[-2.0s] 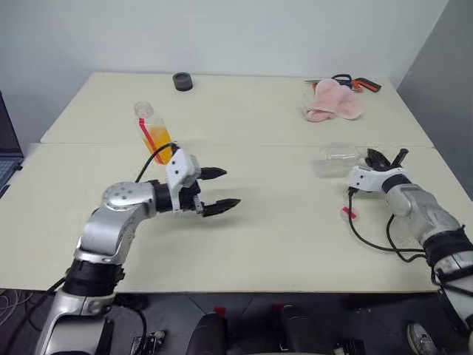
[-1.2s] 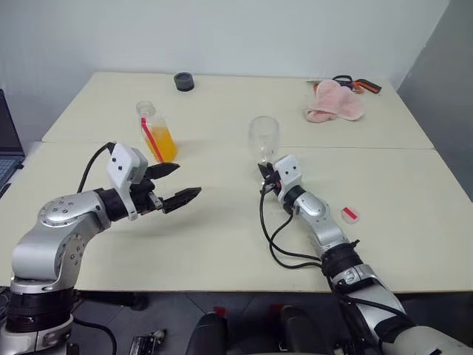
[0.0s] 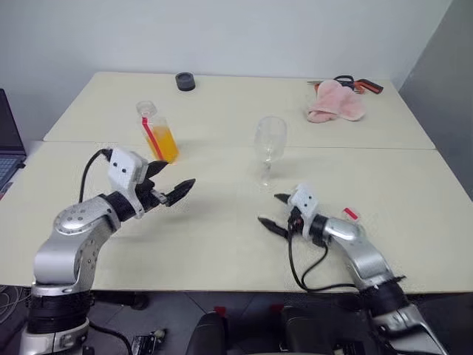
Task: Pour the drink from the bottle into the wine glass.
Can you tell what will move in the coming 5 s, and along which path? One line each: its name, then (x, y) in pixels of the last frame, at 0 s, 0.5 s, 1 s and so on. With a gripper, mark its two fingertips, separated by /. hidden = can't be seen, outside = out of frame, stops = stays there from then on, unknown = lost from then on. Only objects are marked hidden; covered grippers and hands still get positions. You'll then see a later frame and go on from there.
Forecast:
orange drink bottle with red stripe: (157, 134) (157, 134) (157, 134) (166, 131) (189, 124) (212, 117) (234, 109) (246, 102) (248, 98) (249, 95) (248, 89)
left gripper: (169, 162)/(196, 180) (129, 149)/(160, 157) (137, 135)/(166, 145) (151, 124)/(179, 133) (175, 118)/(200, 126) (198, 111)/(222, 118) (221, 100)/(242, 112) (234, 91)/(251, 109) (253, 86)/(251, 108) (256, 85)/(251, 108) (254, 81)/(248, 104)
right gripper: (257, 217)/(273, 195) (234, 211)/(252, 184) (231, 205)/(250, 179) (237, 198)/(258, 173) (255, 186)/(279, 163) (273, 175)/(300, 153) (284, 163)/(313, 144) (287, 155)/(318, 139) (285, 152)/(316, 135) (281, 153)/(310, 135) (280, 153)/(310, 135)

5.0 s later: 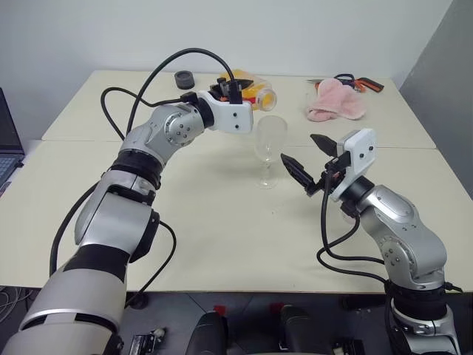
orange drink bottle with red stripe: (248, 89) (248, 87) (248, 86) (248, 84) (247, 82) (246, 82) (244, 81) stops
left gripper: (254, 81)/(248, 104) (255, 79)/(247, 102) (256, 76)/(247, 100) (256, 75)/(247, 98) (254, 72)/(245, 96) (253, 72)/(244, 96) (251, 71)/(242, 95) stops
right gripper: (280, 153)/(310, 135) (282, 156)/(311, 136) (285, 160)/(313, 138) (287, 166)/(313, 142) (290, 167)/(316, 143) (289, 169)/(315, 144) (288, 169)/(314, 144) (288, 170)/(313, 145) (287, 171)/(313, 146) (285, 173)/(310, 148) (285, 174)/(310, 149)

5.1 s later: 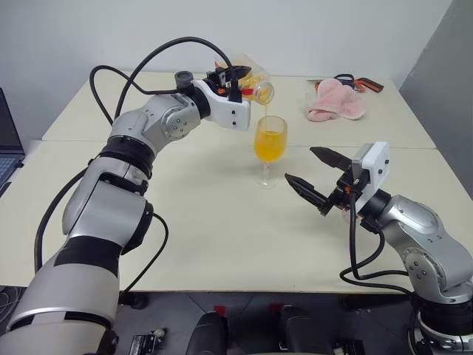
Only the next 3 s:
orange drink bottle with red stripe: (244, 78) (238, 80) (212, 88) (163, 127) (158, 144) stops
left gripper: (251, 68)/(242, 92) (240, 68)/(240, 90) (199, 79)/(223, 92) (145, 121)/(172, 124) (140, 136)/(168, 140) (133, 145)/(173, 150) (132, 155)/(172, 160)
right gripper: (285, 174)/(310, 149) (283, 176)/(307, 149) (267, 189)/(288, 156) (243, 211)/(258, 175) (235, 203)/(250, 169) (237, 205)/(253, 172) (249, 215)/(266, 183)

